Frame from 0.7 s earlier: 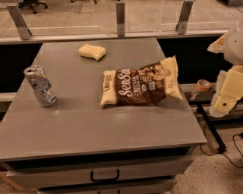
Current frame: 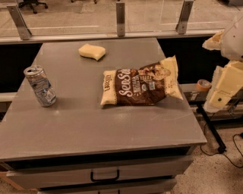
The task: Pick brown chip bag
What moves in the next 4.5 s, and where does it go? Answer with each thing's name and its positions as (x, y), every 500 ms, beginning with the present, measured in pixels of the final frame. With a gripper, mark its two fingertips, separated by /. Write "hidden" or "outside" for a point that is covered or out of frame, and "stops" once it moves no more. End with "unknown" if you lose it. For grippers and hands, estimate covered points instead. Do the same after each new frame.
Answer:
brown chip bag: (142, 84) (142, 84) (142, 84) (142, 84) (142, 84) (141, 84) (140, 81) (140, 74) (141, 67) (142, 62)
robot gripper with yellow fingers: (208, 110)/(204, 46) (182, 94)/(186, 34) (153, 86)/(167, 31) (143, 91)/(155, 41) (136, 92)/(148, 50) (133, 89)/(141, 60) (131, 83)/(134, 70) (132, 70)/(133, 64) (135, 61)/(134, 57) (136, 56)/(136, 52)

